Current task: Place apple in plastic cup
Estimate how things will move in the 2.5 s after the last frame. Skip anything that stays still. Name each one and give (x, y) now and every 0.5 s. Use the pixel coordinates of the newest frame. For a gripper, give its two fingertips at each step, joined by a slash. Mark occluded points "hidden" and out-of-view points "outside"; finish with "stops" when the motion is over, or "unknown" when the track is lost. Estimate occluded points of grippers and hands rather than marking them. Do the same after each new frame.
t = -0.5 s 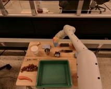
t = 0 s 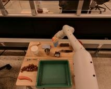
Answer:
robot's right gripper: (54, 39)/(54, 38) (54, 39)/(54, 38) (54, 39)/(55, 38) (55, 39)/(55, 38) (54, 39)/(55, 38) (54, 41)/(55, 36)

